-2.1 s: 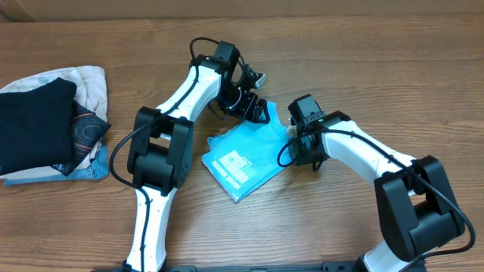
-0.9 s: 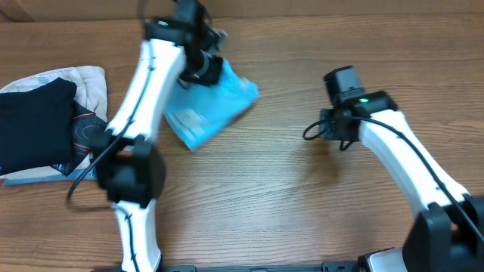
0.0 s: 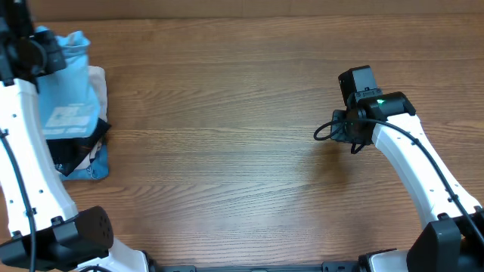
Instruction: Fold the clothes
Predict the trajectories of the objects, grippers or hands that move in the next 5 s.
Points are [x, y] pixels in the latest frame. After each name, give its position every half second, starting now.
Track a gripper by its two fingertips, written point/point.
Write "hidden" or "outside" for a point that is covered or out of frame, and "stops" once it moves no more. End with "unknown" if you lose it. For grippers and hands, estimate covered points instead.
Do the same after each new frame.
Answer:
folded light blue t-shirt: [64, 88] [51, 95] [48, 106] [44, 111] stops
robot's left gripper: [36, 61]/[37, 61] [19, 69]/[20, 68] [12, 79]/[13, 79] outside/[24, 86] outside/[4, 37] [93, 38]/[139, 34] [120, 83]/[164, 81] [116, 111]/[163, 112] [107, 176]/[155, 174] [115, 189]/[159, 186] [114, 189]/[159, 186]
robot's right gripper: [342, 133]/[353, 134] [342, 133]/[353, 134] [343, 136]/[354, 137] [343, 136]/[355, 137] [328, 127]/[366, 132] [313, 82]/[350, 84] [332, 95]/[372, 102] [355, 123]/[398, 132] [353, 157]/[394, 165] [353, 157]/[394, 165] [361, 157]/[403, 165]

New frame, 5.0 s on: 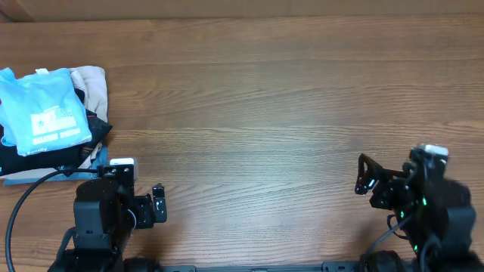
robot's left gripper: [114, 189]/[159, 186] [114, 189]/[159, 186] [115, 189]/[159, 186] [114, 189]/[159, 186] [114, 189]/[159, 186] [114, 189]/[159, 186] [109, 188]/[154, 183] [119, 157]/[161, 155] [126, 161]/[166, 159] stops
robot's right gripper: [361, 157]/[403, 165] [359, 157]/[400, 158] [339, 156]/[377, 151] stops

